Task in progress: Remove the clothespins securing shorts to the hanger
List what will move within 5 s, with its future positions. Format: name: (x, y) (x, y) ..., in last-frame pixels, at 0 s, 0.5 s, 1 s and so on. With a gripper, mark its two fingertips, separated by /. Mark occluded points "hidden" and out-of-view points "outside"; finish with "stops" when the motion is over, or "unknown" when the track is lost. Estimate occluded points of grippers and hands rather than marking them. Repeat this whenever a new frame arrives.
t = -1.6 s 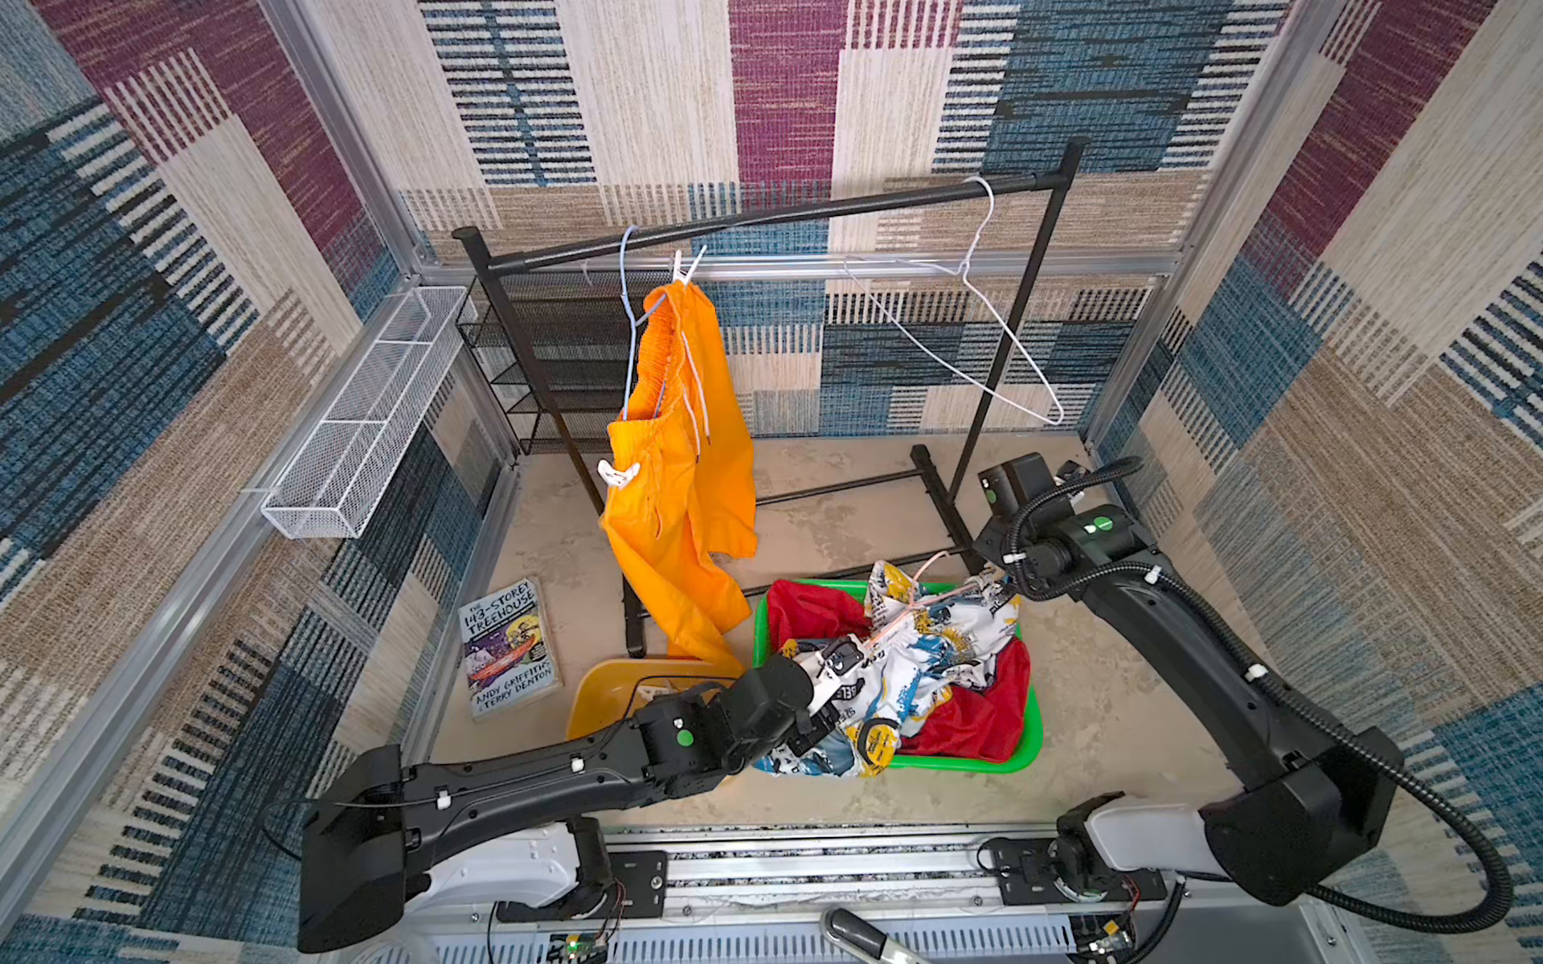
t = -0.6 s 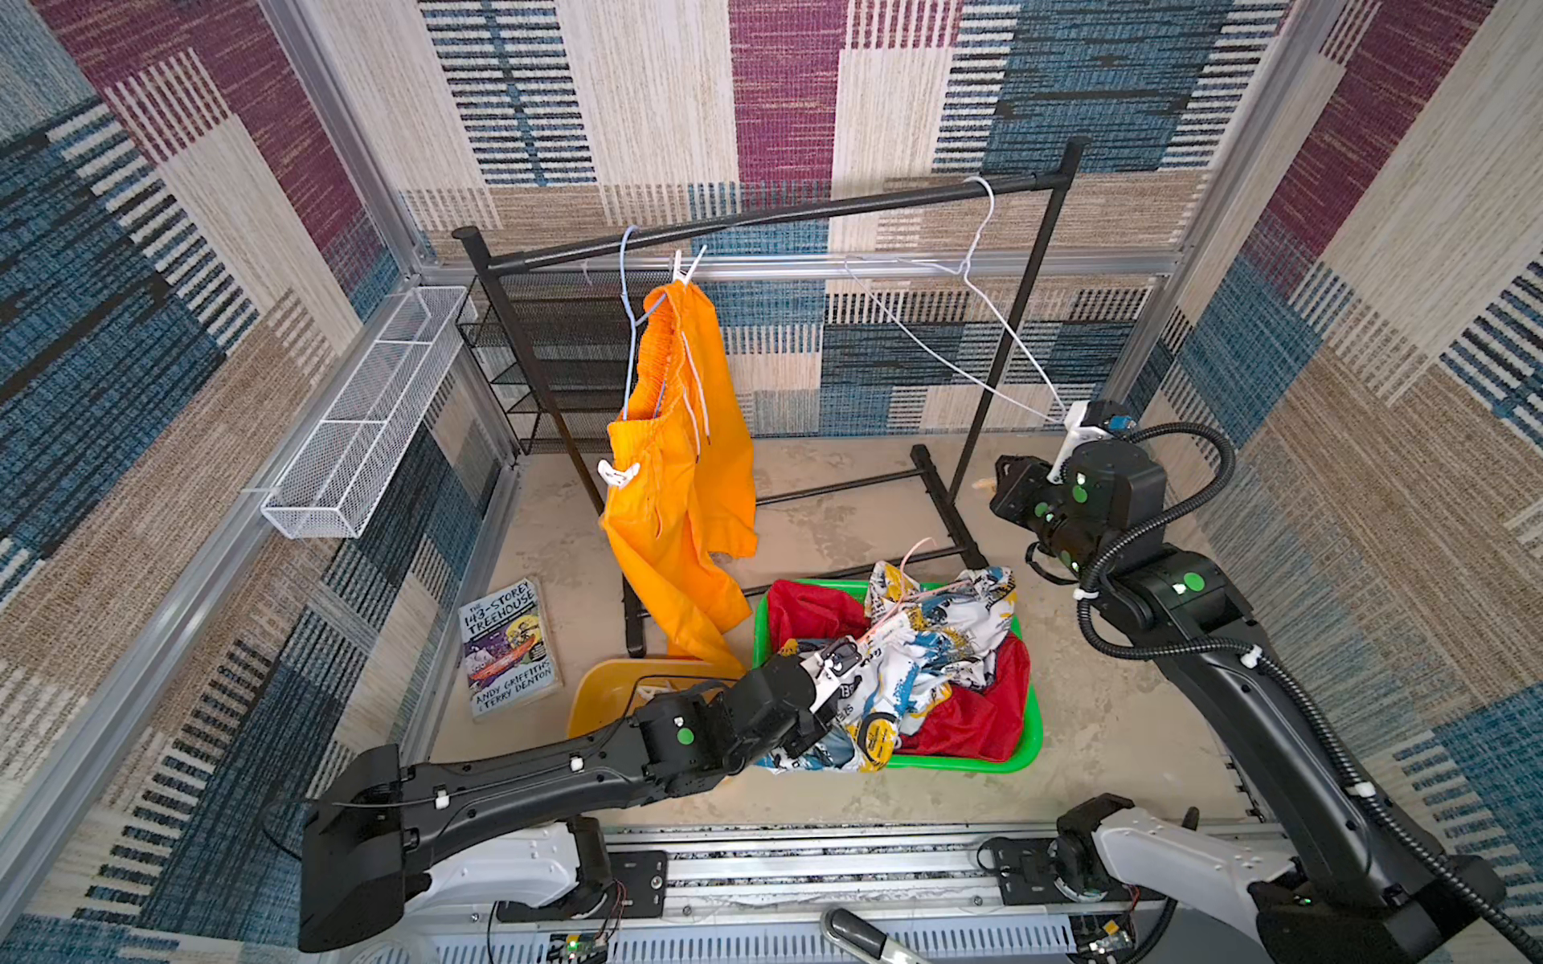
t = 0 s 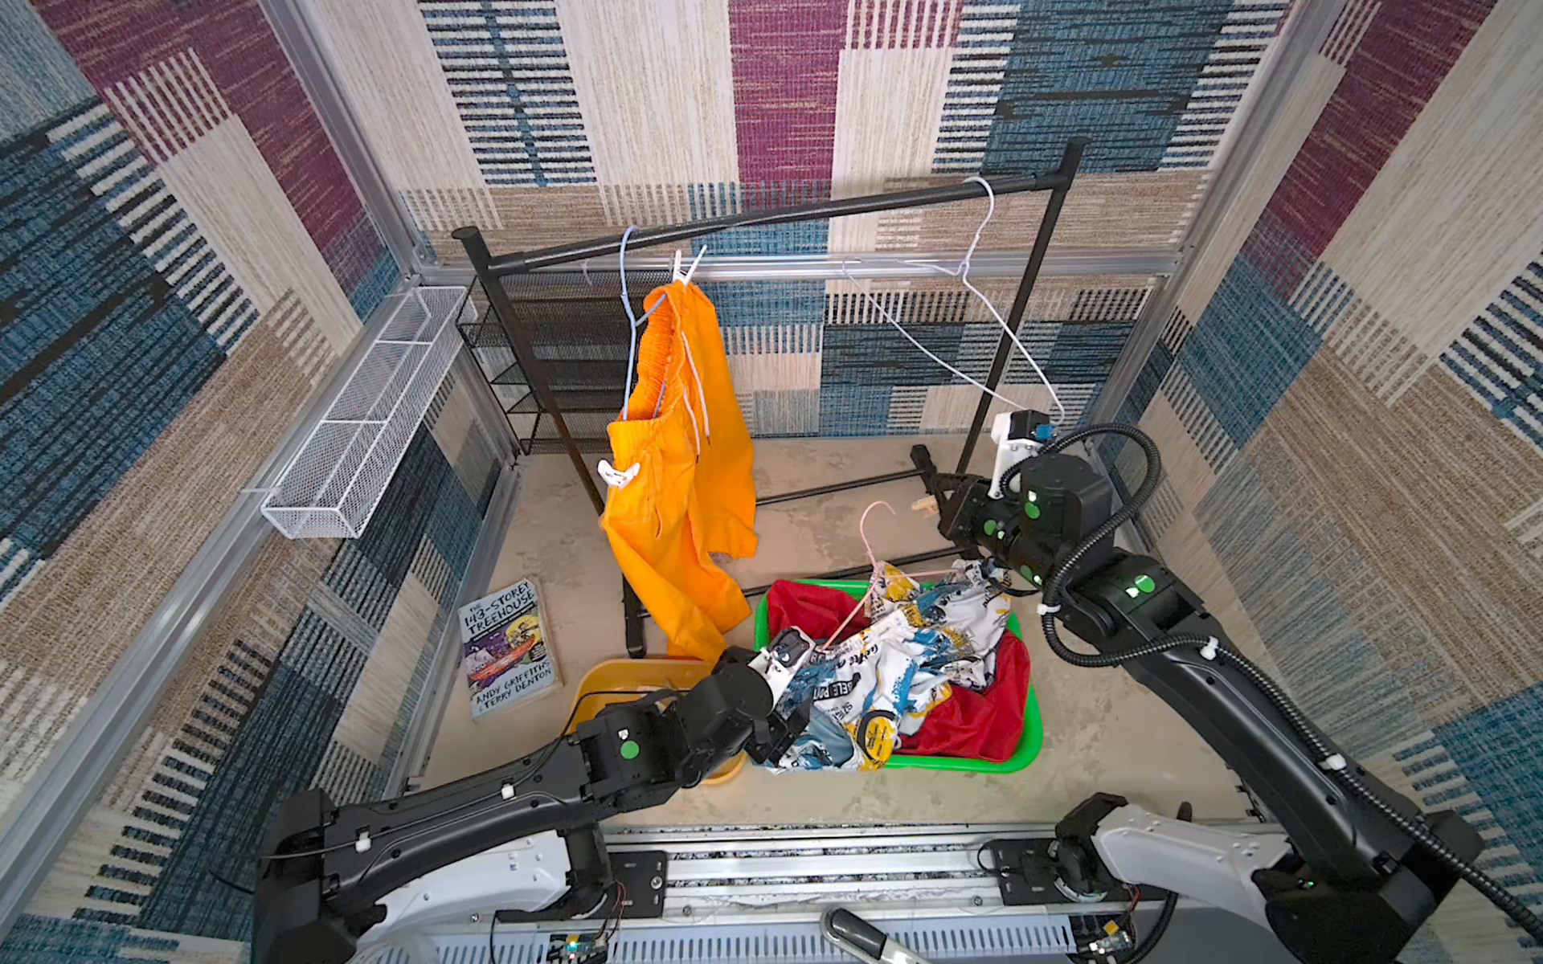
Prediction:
white clothespin: (620, 472) (620, 472) (616, 472) (595, 469) (569, 463) (546, 455) (545, 455) (546, 455) (555, 459) (568, 465) (577, 468)
white clothespin: (687, 268) (687, 268) (689, 268) (697, 268) (714, 269) (733, 272) (733, 272) (732, 272) (726, 272) (716, 272) (709, 272)
pink wire hanger: (878, 610) (864, 620) (853, 629) stops
peach clothespin: (926, 501) (874, 537) (819, 583) (756, 668) (718, 718) hidden hidden (719, 720) stops
robot's left gripper: (765, 657)/(808, 699) (728, 658)/(780, 698) (686, 629)/(745, 655) (645, 631)/(704, 637) (615, 639)/(670, 630) (606, 647)/(660, 633) (606, 646)/(659, 633) (614, 639)/(666, 627) (630, 628)/(674, 621) (702, 630)/(744, 640) (723, 648)/(763, 662)
robot's right gripper: (934, 479)/(942, 481) (880, 507)/(889, 507) (818, 554)/(827, 551) (746, 621)/(755, 616) (683, 678)/(690, 672) (681, 684)/(689, 678) (679, 685)/(699, 670) (659, 681)/(700, 649) (726, 610)/(776, 586) (825, 571)/(870, 568) (817, 559)/(846, 547)

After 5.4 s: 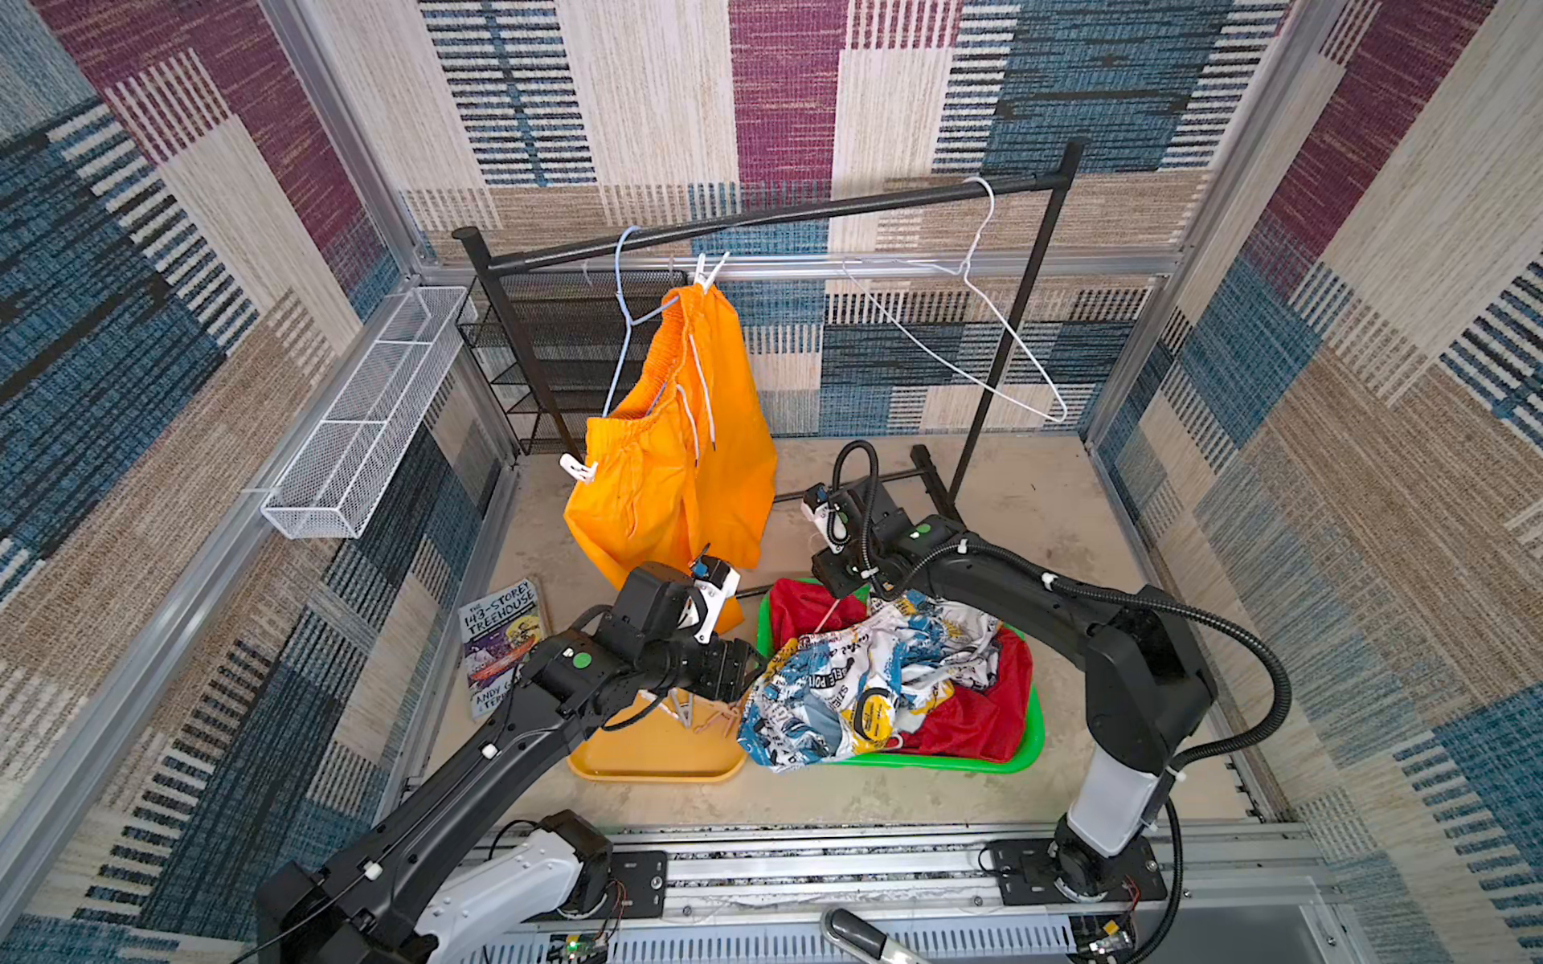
pink wire hanger: (849, 629) (849, 628) (857, 622) (870, 619) (881, 622) (890, 613) (890, 610) (894, 617) stops
robot's left gripper: (726, 652)/(765, 666) (727, 652)/(766, 666) (727, 651)/(766, 666) (736, 643)/(775, 658) (754, 636)/(793, 645) (759, 632)/(803, 630) (748, 590)/(796, 589) (745, 611)/(789, 608) (762, 625)/(803, 622) (790, 627)/(827, 635) (805, 631)/(834, 647)
robot's right gripper: (815, 571)/(837, 558) (825, 568)/(834, 561) (837, 545)/(840, 543) (866, 533)/(868, 531) (871, 544)/(874, 542) (893, 538)/(896, 537) (884, 510)/(887, 508) (901, 542)/(905, 540) stops

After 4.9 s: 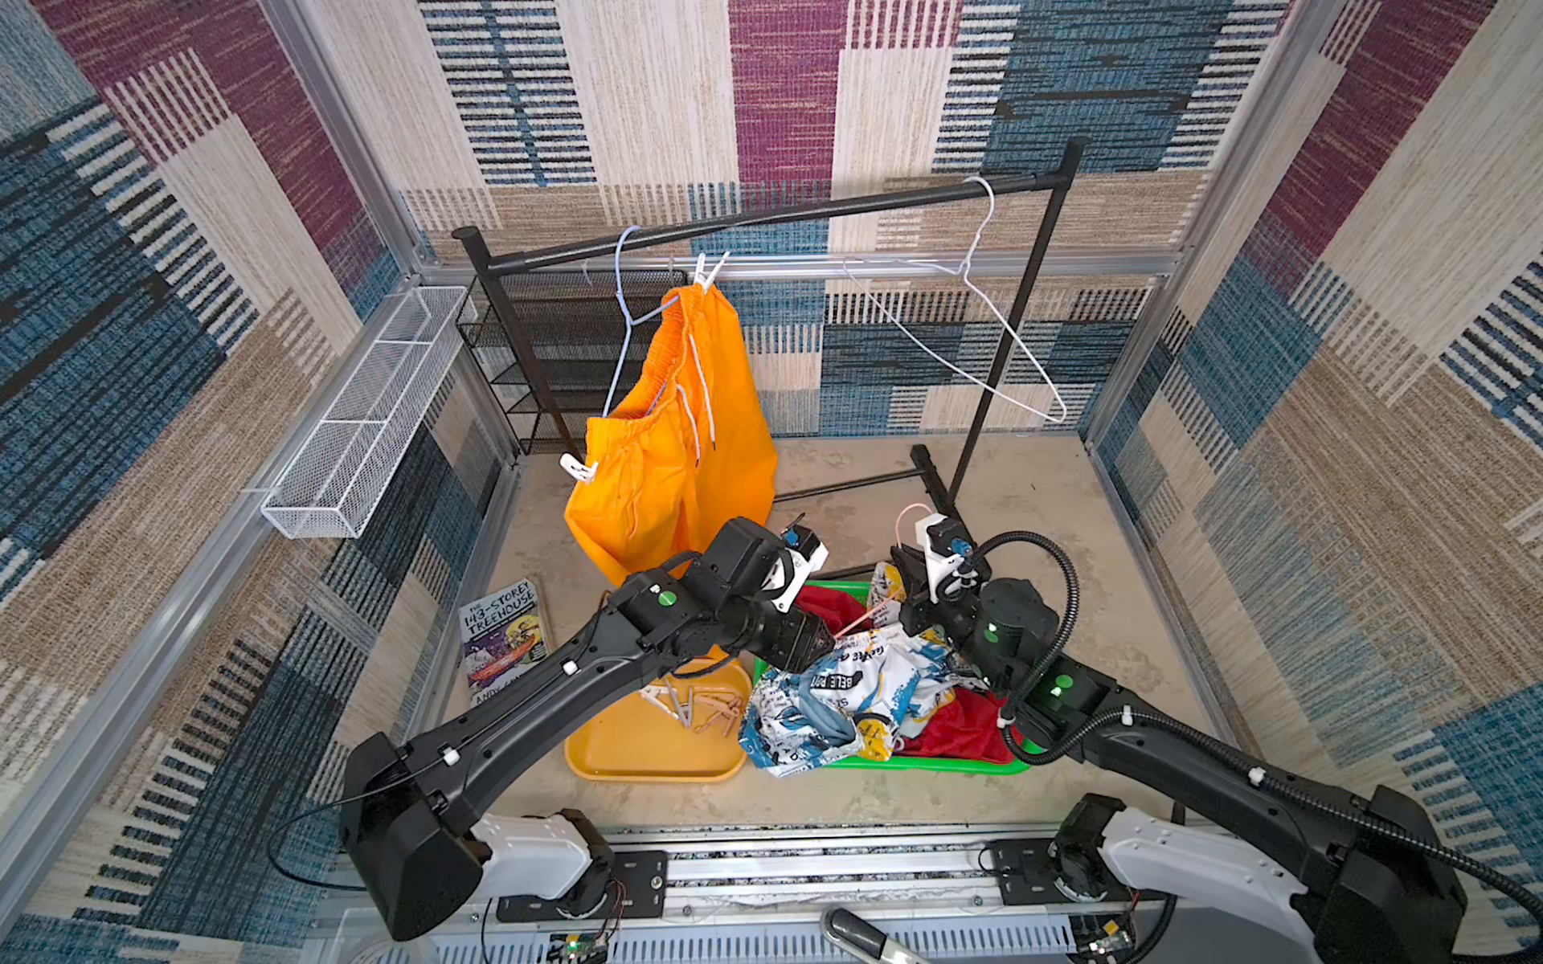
pink wire hanger: (892, 624) (892, 624) (892, 624) (894, 622) (898, 615) (899, 601) (897, 581) (891, 555) (883, 521) (876, 464) (916, 437)
robot's left gripper: (802, 630)/(832, 647) (816, 633)/(836, 644) (827, 640)/(831, 642) (820, 632)/(822, 634) (786, 637)/(789, 638) (772, 638)/(774, 640) (773, 638)/(775, 639) (788, 630)/(790, 631) (801, 633)/(803, 634) (806, 641)/(808, 642) (823, 635)/(825, 636)
robot's right gripper: (893, 550)/(896, 548) (892, 551)/(895, 549) (891, 551)/(893, 549) (902, 545)/(905, 543) (927, 537)/(931, 536) (937, 525)/(941, 525) (947, 500)/(950, 500) (939, 484)/(942, 485) (930, 453)/(933, 454) (929, 388)/(931, 390) (991, 342)/(995, 343)

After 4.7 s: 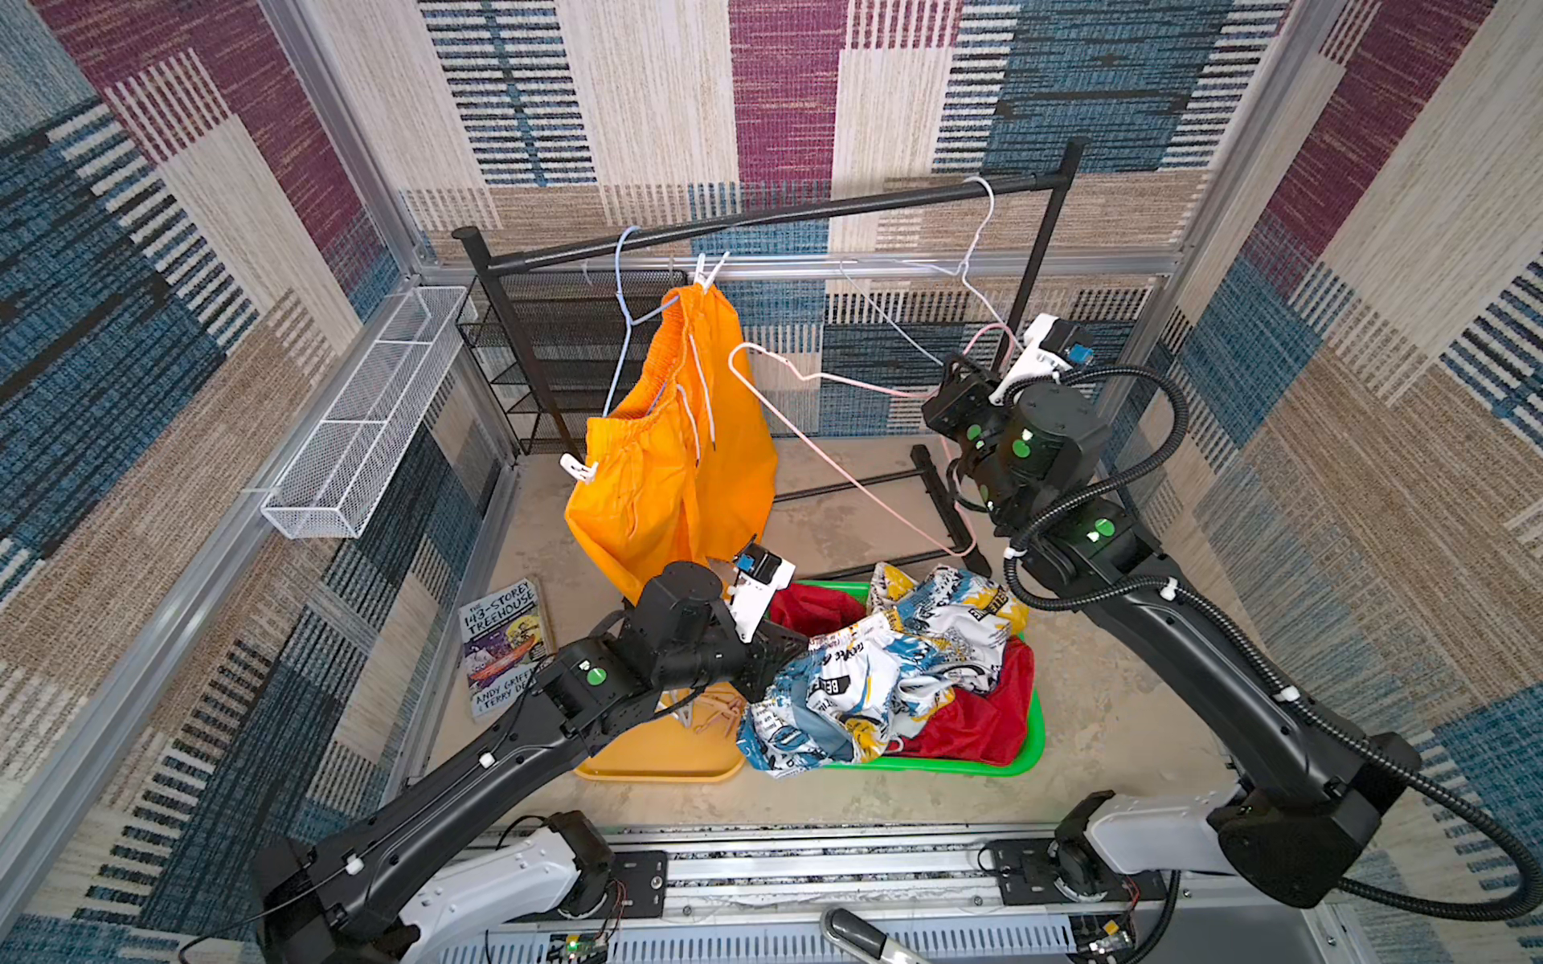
pink wire hanger: (885, 434) (936, 438) (965, 444) (948, 463) (936, 488) (914, 541) (904, 562) (899, 571) (897, 569) (886, 559) (831, 512)
robot's left gripper: (805, 642)/(807, 644) (859, 632)/(861, 634) (925, 675)/(927, 677) (914, 670)/(925, 683) (838, 634)/(869, 677) (782, 593)/(811, 631) (794, 586)/(817, 617) (807, 601)/(818, 618) (816, 608)/(817, 610) (808, 605)/(810, 607) (765, 593)/(768, 596)
robot's right gripper: (952, 355)/(955, 357) (1018, 349)/(1021, 351) (1051, 353)/(1055, 355) (1015, 380)/(1019, 381) (996, 406)/(1000, 407) (947, 454)/(951, 453) (913, 479)/(916, 478) (902, 477)/(905, 475) (899, 476)/(902, 474) (897, 476)/(907, 469) (890, 475)/(925, 454)

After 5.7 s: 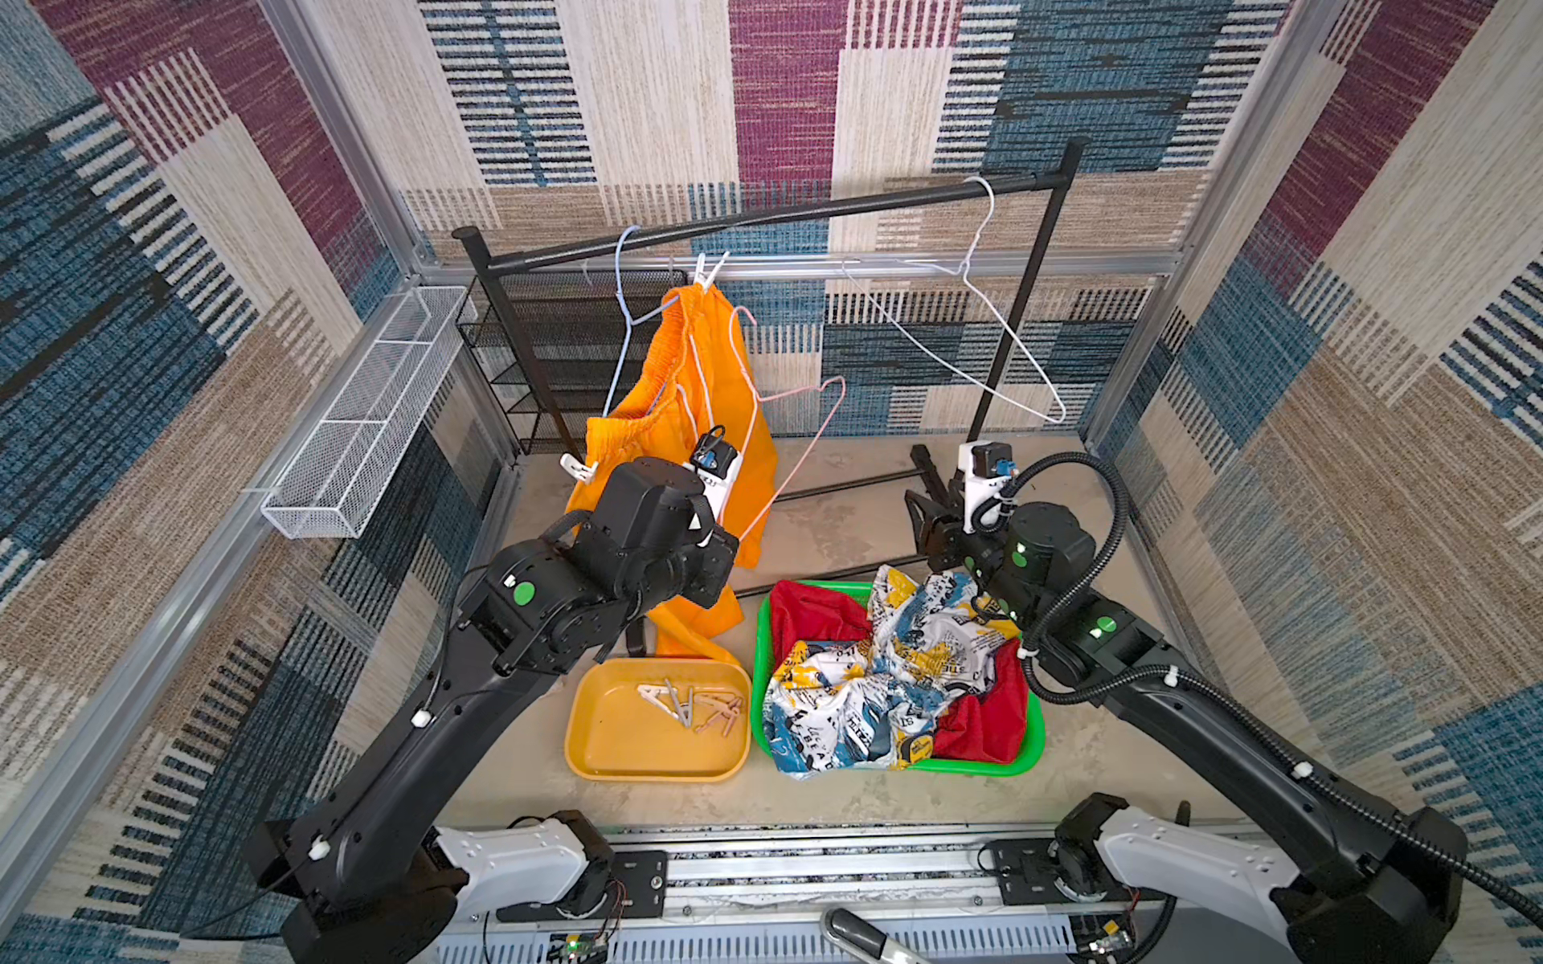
pink wire hanger: (755, 446) (788, 378) (818, 326) (837, 319) (845, 323) (836, 329) (829, 331) (822, 332) (827, 338) stops
robot's left gripper: (717, 531)/(720, 533) (749, 474)/(754, 476) (775, 430)/(779, 432) (789, 404)/(793, 406) (792, 404)/(796, 406) (786, 415)/(789, 417) (751, 407)/(801, 434) (681, 442)/(736, 469) (626, 410)/(684, 430) (580, 413)/(632, 423) (604, 412)/(624, 415)
robot's right gripper: (908, 494)/(948, 485) (905, 526)/(943, 516) (901, 536)/(939, 526) (901, 541)/(938, 529) (899, 544)/(935, 531) (897, 543)/(933, 530) (893, 544)/(936, 528) (885, 549)/(927, 529) (863, 565)/(903, 541) (832, 579)/(869, 549) (826, 578)/(864, 547)

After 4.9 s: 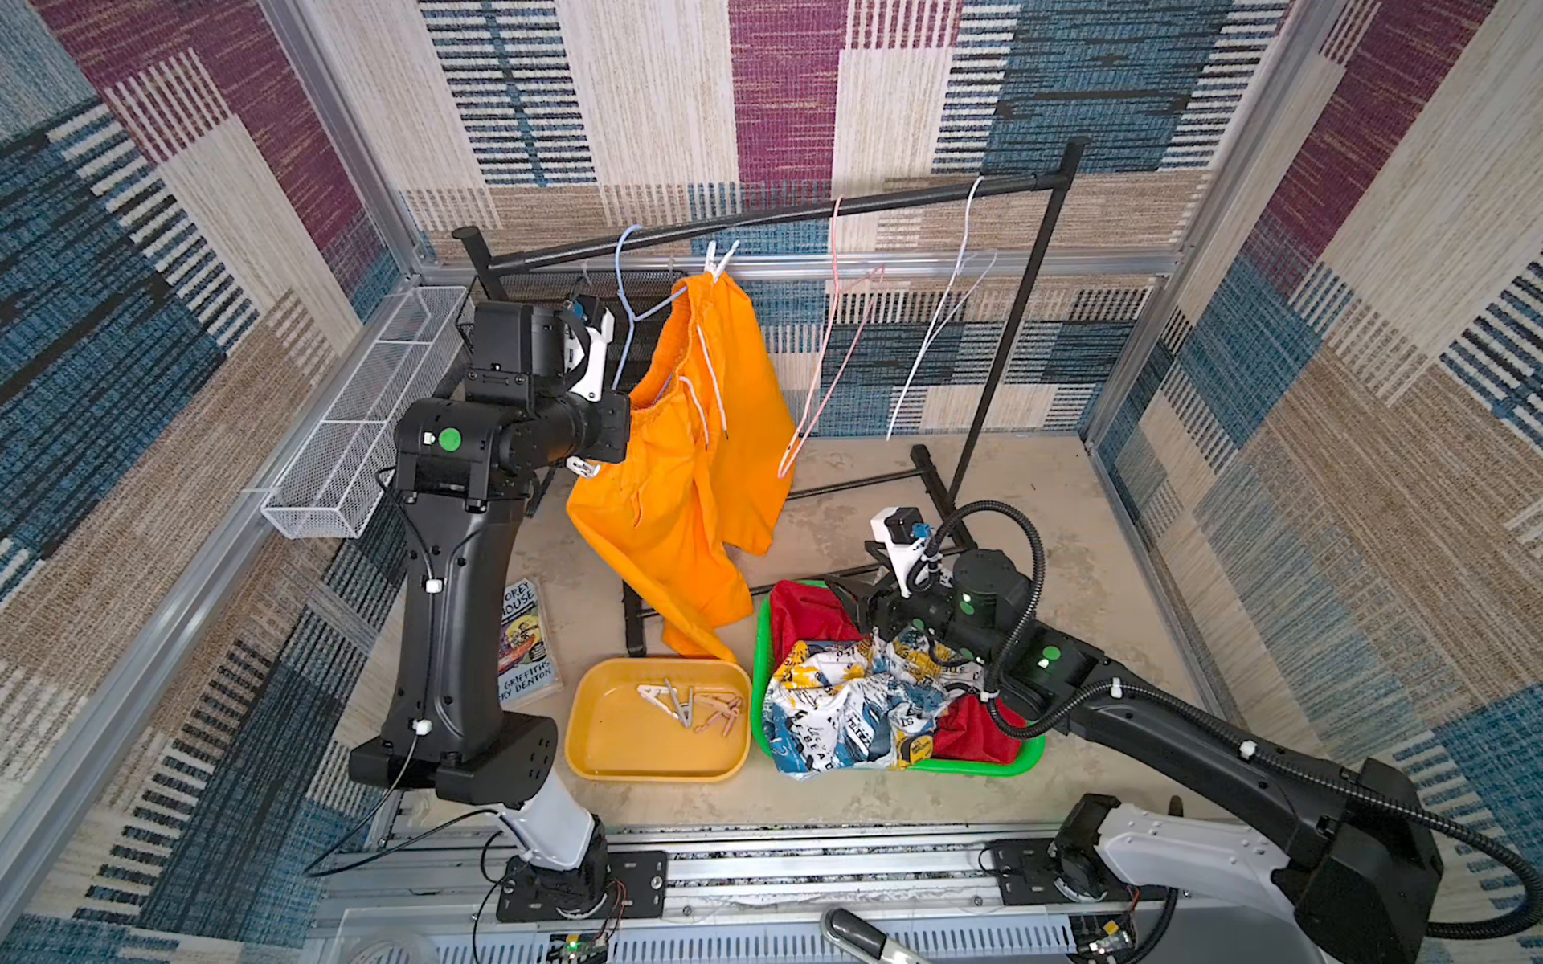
orange shorts: (687, 468) (686, 468) (684, 465) (684, 464) (696, 474) (724, 485) (775, 466) (826, 447) (873, 459) (918, 478) (945, 489)
light blue hanger: (644, 345) (644, 342) (643, 337) (646, 338) (662, 356) (694, 378) (726, 352) (758, 326) (811, 337) (869, 357) (904, 369)
white clothespin: (583, 465) (583, 462) (581, 463) (576, 474) (576, 489) hidden hidden (622, 523) (659, 530) (705, 539) (733, 545)
white clothespin: (718, 260) (714, 259) (712, 254) (722, 250) (746, 262) (799, 278) (862, 235) (925, 192) (986, 206) (1046, 236) (1083, 253)
robot's left gripper: (601, 412)/(628, 417) (617, 414)/(622, 415) (610, 404)/(616, 405) (611, 416)/(617, 417) (618, 432)/(624, 433) (637, 474)/(642, 476) (646, 468)/(651, 471) (674, 436)/(679, 440) (740, 403)/(743, 407) (835, 399)/(839, 403) (792, 503)/(796, 507)
robot's right gripper: (826, 578)/(863, 547) (828, 576)/(866, 546) (829, 572)/(868, 543) (829, 572)/(868, 542) (829, 569)/(868, 540) (831, 554)/(872, 530) (846, 542)/(891, 525) (892, 525)/(938, 518) (938, 520)/(987, 520) (976, 517)/(1026, 521) (971, 530)/(1020, 532)

